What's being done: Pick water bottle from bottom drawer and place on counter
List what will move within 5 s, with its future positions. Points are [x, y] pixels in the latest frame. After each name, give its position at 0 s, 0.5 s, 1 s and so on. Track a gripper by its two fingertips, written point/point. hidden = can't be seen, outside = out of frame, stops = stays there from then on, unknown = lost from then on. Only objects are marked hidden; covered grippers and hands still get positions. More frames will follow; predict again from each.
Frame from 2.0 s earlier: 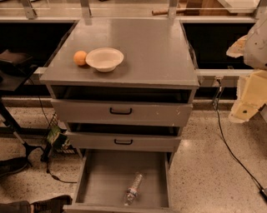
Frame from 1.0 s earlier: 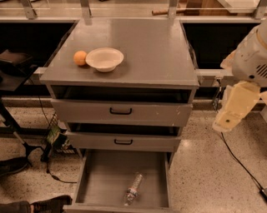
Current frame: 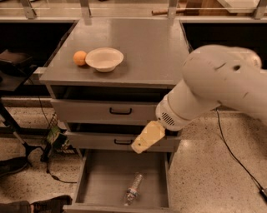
robot gripper: [135, 150]/[161, 109] [117, 147]/[143, 113] [116, 146]/[142, 111] [115, 152]/[140, 118] [113, 171]/[136, 142] [110, 190]/[132, 164] [105, 206]/[128, 180] [101, 202]/[127, 177] [103, 194]/[132, 176] [107, 184]/[139, 175] [108, 173]/[144, 173]

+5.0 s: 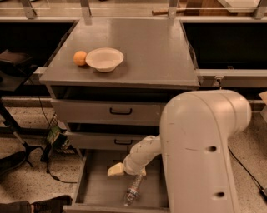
robot gripper: [108, 173]/[144, 173] [108, 170]/[142, 173] [106, 171]/[140, 174] [106, 173]/[139, 177] [110, 176]/[141, 181] [112, 176]/[143, 181] [115, 175]/[145, 181] [117, 177]/[147, 184] [119, 180]/[148, 186] [122, 183]/[145, 188] [125, 185]/[142, 189]

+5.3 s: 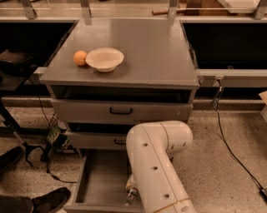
clear plastic water bottle: [134, 188] [139, 184] [143, 179] [149, 176] [155, 175] [162, 174] [172, 168] [184, 159] [187, 156] [190, 152] [196, 140]
robot gripper: [127, 187]/[139, 191] [132, 182]/[144, 186] [136, 177]/[149, 182] [141, 174]/[155, 179] [147, 173]/[163, 178] [154, 173]/[171, 176] [163, 168]/[182, 170] [173, 159]/[195, 162] [176, 156]/[199, 159] [177, 152]/[200, 154] [183, 139]/[205, 140]

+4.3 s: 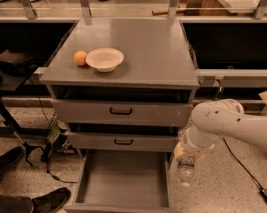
clear plastic water bottle: [187, 156] [194, 144] [201, 131] [192, 94] [181, 65] [170, 48] [158, 39] [144, 32] [141, 32] [146, 34] [154, 37]
robot gripper: [176, 156]/[199, 158] [181, 143]/[203, 145] [186, 131]/[207, 131] [175, 96]/[200, 97] [164, 70]/[193, 71] [154, 53]/[184, 54] [143, 42]/[171, 44] [131, 33]/[157, 35] [129, 33]/[153, 34] [134, 35]/[157, 36] [143, 39]/[165, 40]

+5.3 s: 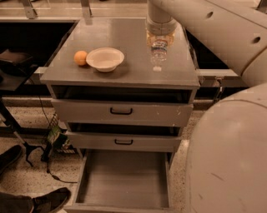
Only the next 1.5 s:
clear plastic water bottle: [160, 39] [161, 41] [155, 47] [149, 52]
robot gripper: [149, 41]/[171, 42] [150, 43]/[173, 44] [143, 44]/[181, 44] [136, 44]/[190, 44]

